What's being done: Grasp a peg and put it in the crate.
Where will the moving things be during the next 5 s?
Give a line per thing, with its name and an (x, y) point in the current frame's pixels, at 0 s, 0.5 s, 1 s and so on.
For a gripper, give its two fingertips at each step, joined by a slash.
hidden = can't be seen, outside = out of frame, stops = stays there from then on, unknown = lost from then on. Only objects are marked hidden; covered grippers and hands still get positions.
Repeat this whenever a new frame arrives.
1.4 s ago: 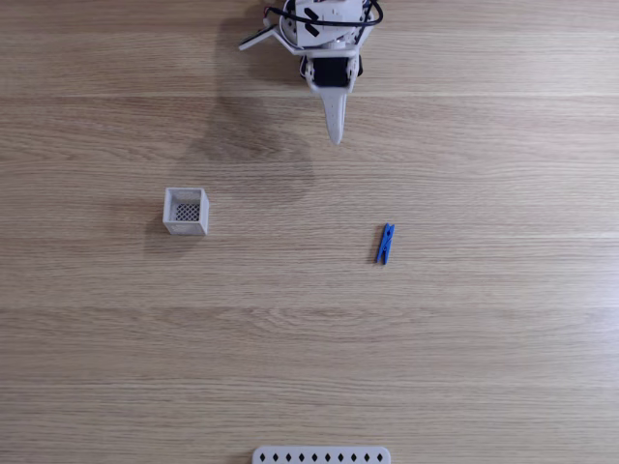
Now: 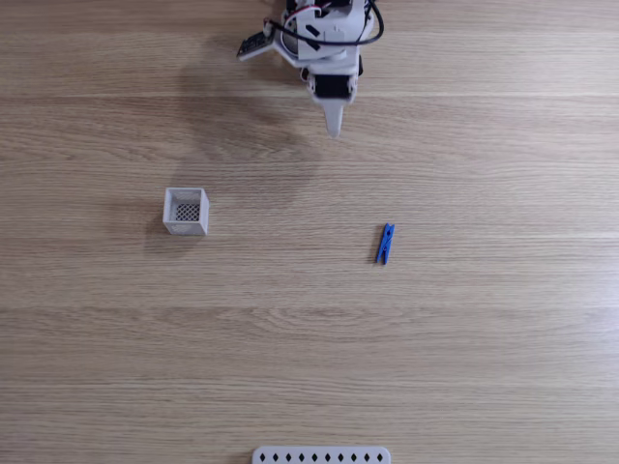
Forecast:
blue clothes peg: (385, 244) (385, 244) (385, 244) (385, 244) (385, 244) hidden hidden (339, 263) (260, 237) (180, 198) (171, 197)
gripper: (337, 135)/(337, 135) (335, 159)/(335, 159) (336, 192)/(336, 192) (358, 229)/(394, 236) (359, 232)/(393, 238) (377, 239)/(392, 243) (377, 238)/(382, 239) (352, 259)/(357, 260) (264, 237)/(269, 238) (173, 191)/(176, 193) (173, 195)/(176, 197)

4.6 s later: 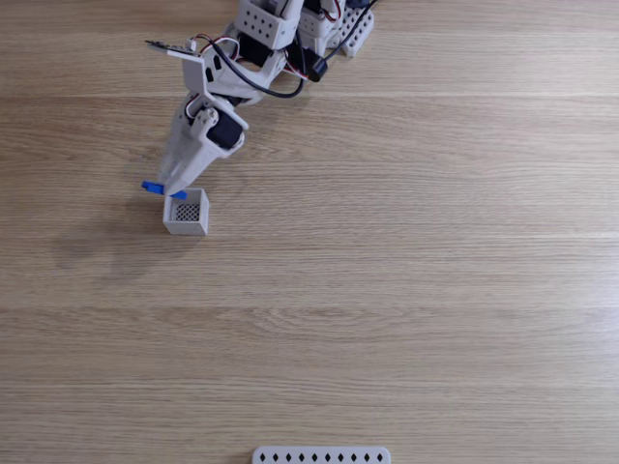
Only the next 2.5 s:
blue clothes peg: (164, 190) (174, 200) (183, 210) stops
gripper: (168, 189)/(171, 191) (175, 194)/(178, 197) (175, 195)/(183, 202) (234, 216)/(234, 216) (310, 185)/(310, 185) (329, 151)/(329, 151)

